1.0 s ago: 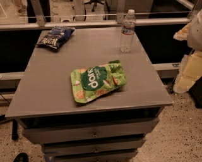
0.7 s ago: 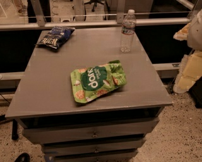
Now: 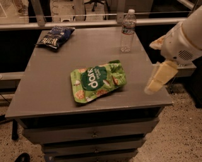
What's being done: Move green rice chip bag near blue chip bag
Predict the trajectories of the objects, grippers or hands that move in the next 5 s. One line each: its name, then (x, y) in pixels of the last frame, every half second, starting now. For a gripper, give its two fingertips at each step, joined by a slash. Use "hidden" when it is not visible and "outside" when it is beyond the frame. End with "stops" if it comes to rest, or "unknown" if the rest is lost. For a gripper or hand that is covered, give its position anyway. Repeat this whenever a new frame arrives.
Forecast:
green rice chip bag: (98, 82) (98, 82) (98, 82) (95, 82) (91, 82) (90, 77) (92, 63) (94, 54) (96, 54) (90, 49) (82, 42)
robot gripper: (148, 91)/(151, 46) (129, 87)/(137, 49) (117, 86)/(129, 54) (111, 85)/(121, 61) (105, 84)/(112, 69) (102, 77)/(106, 69) (102, 62)/(106, 55) (103, 52)/(106, 46) (104, 52)/(107, 46) (98, 47)/(101, 42) (90, 39)/(92, 34)

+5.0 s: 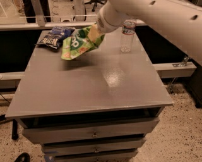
robot gripper: (90, 39)/(92, 34) (86, 39)/(88, 34) (85, 38)/(88, 33) (86, 38)/(88, 33) (86, 39)/(88, 33) (85, 40)/(88, 33) (84, 40)/(88, 32) (81, 42)/(88, 29) (82, 38)/(90, 28) (89, 42)/(97, 35) (103, 53)/(110, 47)

